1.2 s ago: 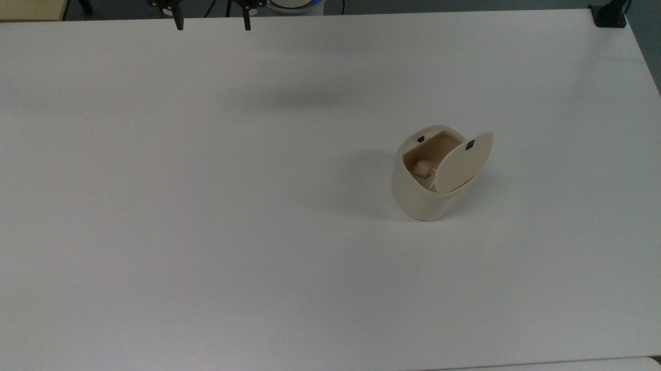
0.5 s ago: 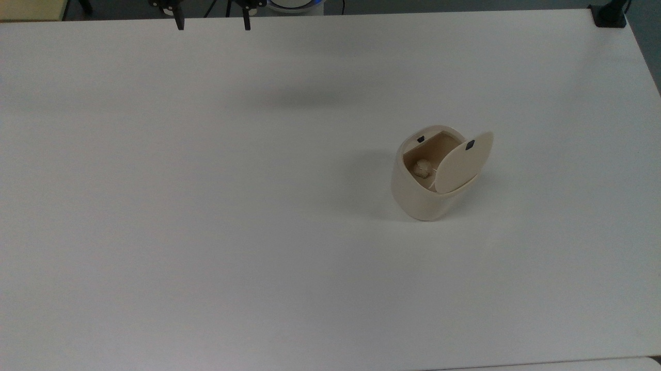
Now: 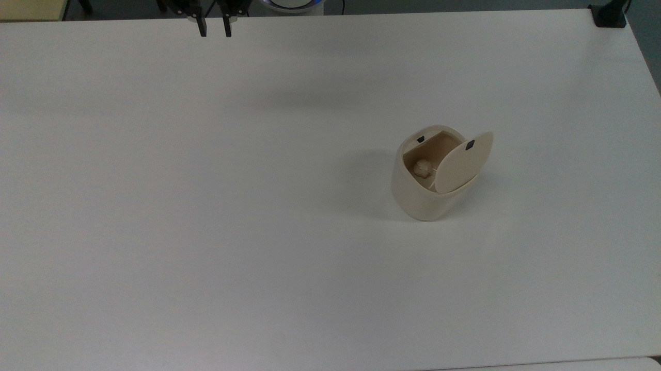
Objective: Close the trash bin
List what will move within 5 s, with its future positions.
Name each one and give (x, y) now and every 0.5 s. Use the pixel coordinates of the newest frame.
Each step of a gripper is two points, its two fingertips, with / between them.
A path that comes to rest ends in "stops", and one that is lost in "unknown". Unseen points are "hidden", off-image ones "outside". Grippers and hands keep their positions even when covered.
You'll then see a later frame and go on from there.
beige trash bin lid: (464, 162) (464, 162) (464, 162) (464, 162) (464, 162) (464, 162) (459, 159) (448, 156) (441, 159) stops
gripper: (205, 33)/(229, 34) (224, 39)/(225, 39) (319, 97)/(320, 97) (430, 124)/(431, 124) (472, 146)/(473, 146) (478, 155)/(478, 155) (465, 155)/(466, 154) (433, 145)/(434, 145) (422, 149)/(423, 149) (419, 153)/(420, 153) (419, 154)/(420, 154)

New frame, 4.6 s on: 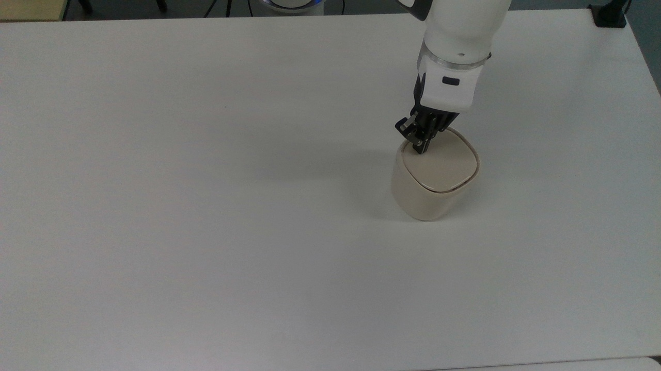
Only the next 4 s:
gripper: (419, 154)/(420, 154) (419, 154)/(420, 154) (367, 121)/(368, 121) (258, 74)/(258, 74) (227, 44)/(231, 44) (204, 40)/(249, 42) (194, 35)/(254, 38) (194, 27)/(254, 32) (194, 24)/(254, 31)

